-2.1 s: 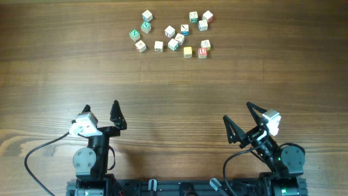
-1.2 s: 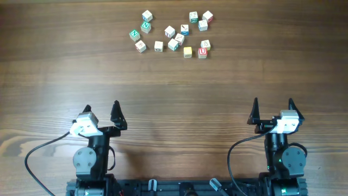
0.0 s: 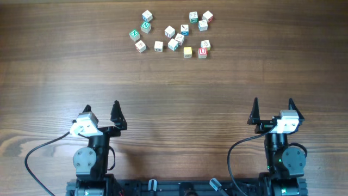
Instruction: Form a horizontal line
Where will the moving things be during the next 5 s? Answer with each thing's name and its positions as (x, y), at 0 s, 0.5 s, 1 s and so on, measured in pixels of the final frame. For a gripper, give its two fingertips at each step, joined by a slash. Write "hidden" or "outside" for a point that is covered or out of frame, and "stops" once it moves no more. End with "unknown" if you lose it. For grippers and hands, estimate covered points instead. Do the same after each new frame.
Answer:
robot's left gripper: (89, 107)/(115, 102) (89, 107)/(115, 102) (91, 106)/(117, 102) (94, 106)/(122, 105) (90, 103)/(119, 101) (97, 93)/(125, 89) (105, 85)/(131, 79) (97, 54)/(123, 40) (110, 40)/(134, 28) (125, 41)/(145, 31) (131, 46)/(148, 33)

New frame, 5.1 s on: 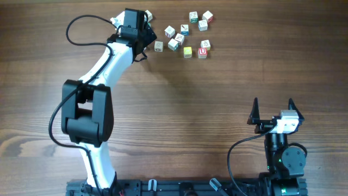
robot's left gripper: (131, 46)/(148, 33) (134, 49)/(147, 37) (132, 48)/(145, 36) (134, 50)/(144, 42) (134, 48)/(142, 44) (128, 41)/(142, 36) (128, 43)/(143, 38) (130, 48)/(144, 43) (132, 50)/(142, 47) (134, 49)/(141, 47) (133, 48)/(139, 47)

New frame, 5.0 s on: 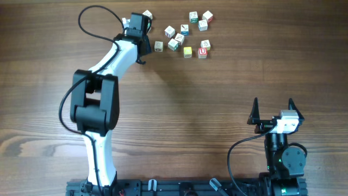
robot's left gripper: (133, 48)/(139, 47) (148, 46)/(155, 45) (164, 58)/(170, 58) (166, 66)/(172, 66) (166, 71)/(172, 70) (168, 75)/(174, 75) (169, 74)/(175, 74) (168, 74)/(174, 75) (165, 76)/(175, 77) (159, 76)/(180, 77) (155, 57)/(182, 57)

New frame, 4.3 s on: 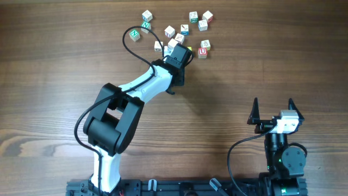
robot's left gripper: (163, 76)/(176, 77) (158, 66)/(183, 67) (137, 35)/(166, 33) (128, 19)/(157, 19) (139, 40)/(164, 40) (144, 40)/(167, 41) (147, 39)/(166, 41) (148, 43)/(165, 46) (150, 37)/(166, 39) (152, 41)/(163, 43) (153, 40)/(161, 42)

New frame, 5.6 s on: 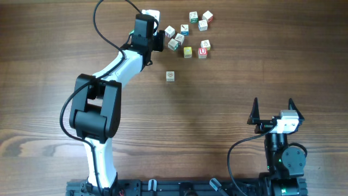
robot's left gripper: (149, 33)/(162, 35) (150, 40)/(163, 41) (155, 44)/(160, 45) (153, 44)/(159, 45) (158, 35)/(164, 35) (179, 53)/(185, 53) (178, 58)/(184, 57) (177, 65)/(183, 65) (182, 69)/(187, 69) stops

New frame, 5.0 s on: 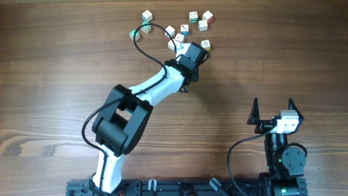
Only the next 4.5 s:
robot's left gripper: (181, 71)/(187, 71) (180, 71)/(189, 71) (180, 70)/(190, 70) (180, 67)/(193, 67) (191, 58)/(191, 58) (191, 59)/(191, 59) (185, 65)/(185, 65) (186, 68)/(186, 68) (189, 60)/(189, 60) (196, 74)/(196, 74)

